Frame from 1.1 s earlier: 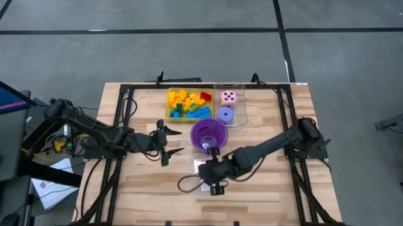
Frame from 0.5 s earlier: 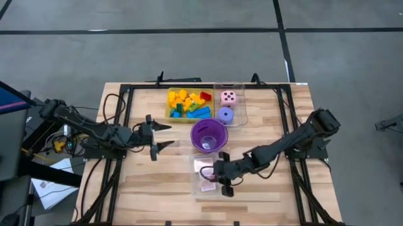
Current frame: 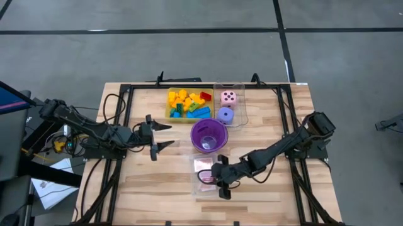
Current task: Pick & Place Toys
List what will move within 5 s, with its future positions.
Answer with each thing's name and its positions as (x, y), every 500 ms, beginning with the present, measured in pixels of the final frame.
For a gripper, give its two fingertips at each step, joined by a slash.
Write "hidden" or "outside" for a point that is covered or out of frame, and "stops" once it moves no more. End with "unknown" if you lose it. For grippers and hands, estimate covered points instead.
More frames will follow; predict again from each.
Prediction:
robot's left gripper: (172, 127)/(175, 140) (172, 127)/(175, 140) (173, 129)/(175, 143) (173, 130)/(175, 144) (172, 137)/(172, 138) (162, 140)/(162, 140) (158, 145)/(158, 145) (159, 143)/(159, 143) (161, 144)/(161, 145) stops
robot's right gripper: (209, 183)/(209, 180) (210, 185)/(210, 178) (214, 192)/(212, 183) (241, 184)/(242, 174) (244, 161)/(245, 159) (240, 166)/(240, 166) (243, 170)/(243, 170) (244, 165)/(244, 165) (240, 155)/(240, 155) (239, 141)/(239, 141) (248, 133)/(248, 133)

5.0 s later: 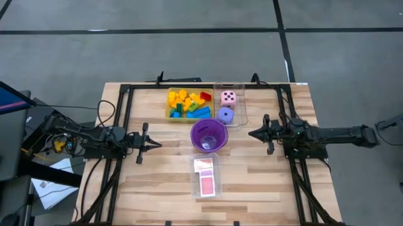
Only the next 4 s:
robot's right gripper: (248, 133)/(248, 133) (253, 141)/(253, 141) stops

